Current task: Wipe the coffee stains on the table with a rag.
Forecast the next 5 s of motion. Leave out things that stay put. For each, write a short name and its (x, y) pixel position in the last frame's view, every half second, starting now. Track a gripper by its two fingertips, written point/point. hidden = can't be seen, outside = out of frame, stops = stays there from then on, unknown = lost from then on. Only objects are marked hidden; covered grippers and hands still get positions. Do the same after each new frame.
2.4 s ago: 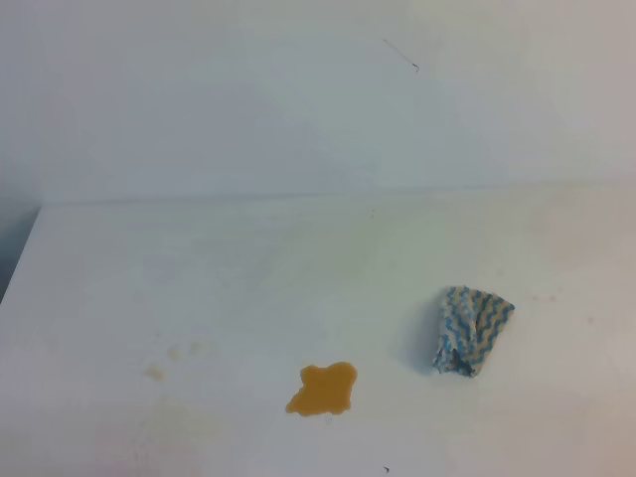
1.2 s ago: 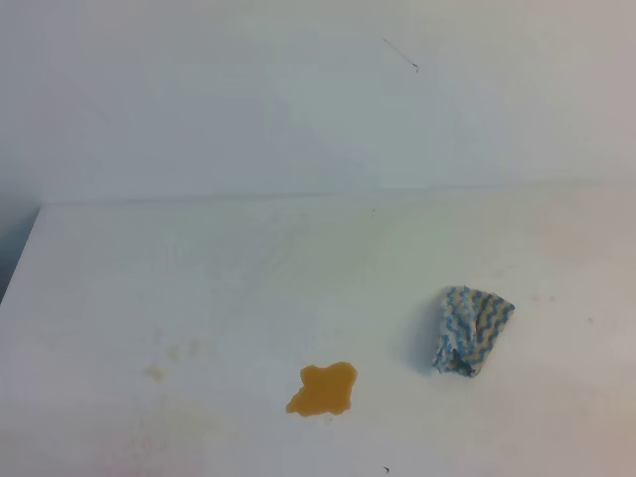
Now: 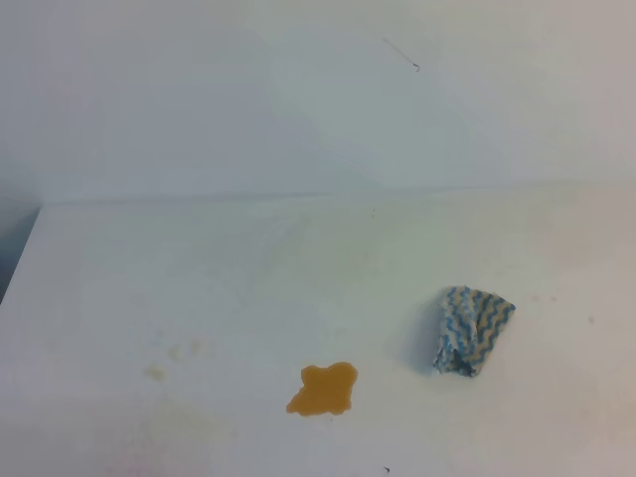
blue and white zigzag rag: (472, 330) (472, 330) (472, 330) (472, 330) (472, 330) (472, 330) (470, 336) (434, 331) (307, 369) (275, 396) (307, 416)
robot's right gripper: outside outside outside outside (564, 255)/(578, 251) (467, 286)/(512, 269) (462, 338)/(489, 327) (446, 325)/(446, 325) (302, 319)/(302, 319) (279, 425)/(279, 425) (321, 424)/(321, 424)

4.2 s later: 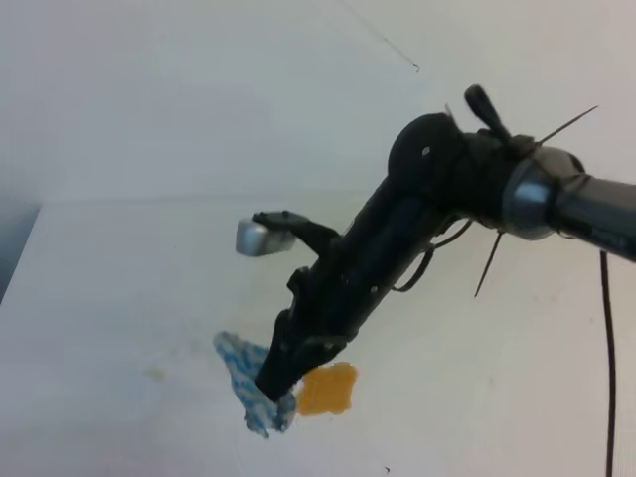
blue and white zigzag rag: (256, 384) (288, 404) (329, 397) (336, 344) (314, 344) (367, 332) (400, 315) (398, 319) (401, 328) stops
robot's right gripper: (274, 365)/(274, 365) (294, 436)/(294, 436) (339, 406)/(339, 406) (353, 339)/(353, 339) (311, 323)/(311, 323) (372, 344)/(372, 344) (431, 311)/(431, 311) (402, 306)/(407, 304) (390, 293)/(424, 280) (434, 218)/(436, 217) (524, 179)/(524, 179)

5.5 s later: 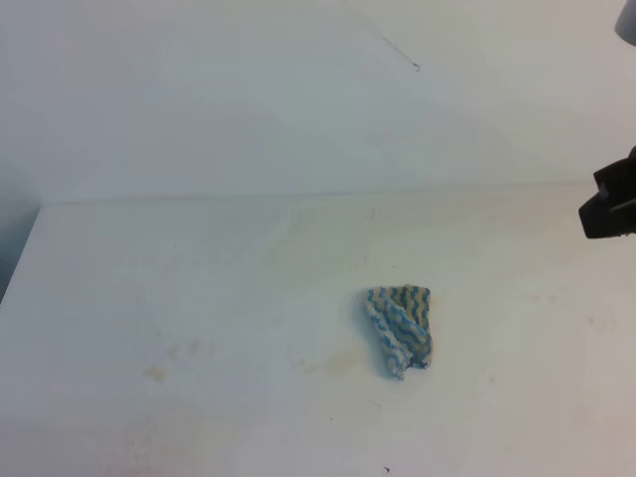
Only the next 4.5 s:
robot's right gripper: (598, 188)/(598, 188) (623, 177)/(623, 177) outside outside outside outside outside outside stops

